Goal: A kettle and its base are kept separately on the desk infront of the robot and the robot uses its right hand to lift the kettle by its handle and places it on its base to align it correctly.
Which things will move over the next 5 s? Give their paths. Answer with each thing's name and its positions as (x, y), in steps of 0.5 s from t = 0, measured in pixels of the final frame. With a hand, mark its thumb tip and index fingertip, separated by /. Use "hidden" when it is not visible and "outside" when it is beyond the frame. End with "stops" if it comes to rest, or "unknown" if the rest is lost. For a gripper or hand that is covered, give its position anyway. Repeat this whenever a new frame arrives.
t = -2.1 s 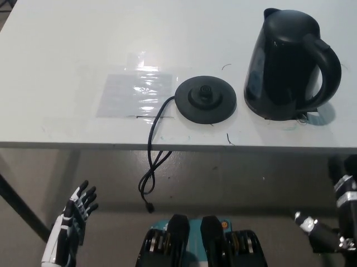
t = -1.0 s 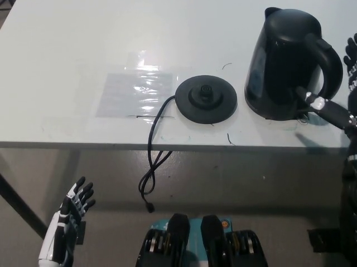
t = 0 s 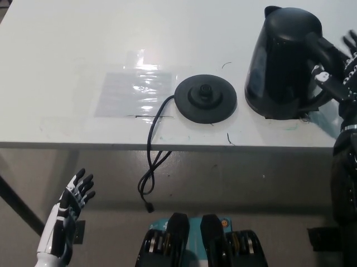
black electric kettle: (290, 65) (295, 65) (294, 64) (287, 58) (276, 27) (225, 34) (212, 45) (216, 47) (215, 49) (210, 53) (210, 54)
left robot hand: (66, 191)/(83, 170) (65, 188)/(81, 166) (65, 185)/(81, 163) stops
right robot hand: (310, 63)/(351, 32) (331, 63)/(354, 42) (331, 60)/(345, 40) (329, 47)/(344, 25) (320, 18)/(343, 0) (264, 26)/(282, 0) (245, 30)/(262, 3) (249, 32)/(265, 6) (249, 36)/(264, 11) (245, 42)/(263, 16) (245, 43)/(262, 17)

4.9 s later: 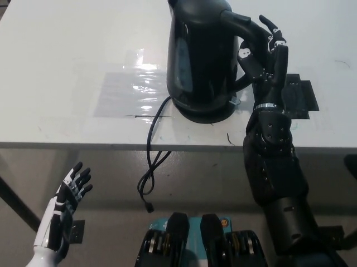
black electric kettle: (209, 53) (215, 55) (218, 56) (217, 57) (213, 57) (212, 60) (213, 61) (208, 62) (206, 62) (209, 63) (213, 64)
left robot hand: (64, 185)/(80, 163) (64, 182)/(80, 161) (63, 182)/(80, 161) (63, 181)/(80, 160) (62, 180)/(79, 159) (61, 178)/(79, 157) stops
right robot hand: (244, 43)/(261, 17) (250, 44)/(267, 16) (254, 46)/(270, 19) (253, 48)/(269, 22) (250, 49)/(266, 23) (248, 53)/(261, 30) (249, 57)/(262, 32) (230, 64)/(258, 24) (218, 69)/(253, 21) (225, 70)/(264, 19) (246, 61)/(301, 9)

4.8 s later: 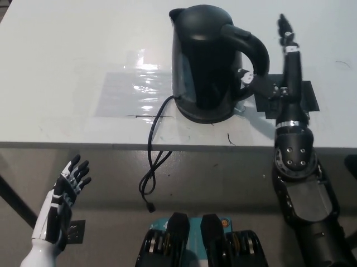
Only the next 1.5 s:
right robot hand: (234, 69)/(282, 16) (263, 50)/(329, 0) (322, 39)/(356, 0) (308, 162)/(356, 120)

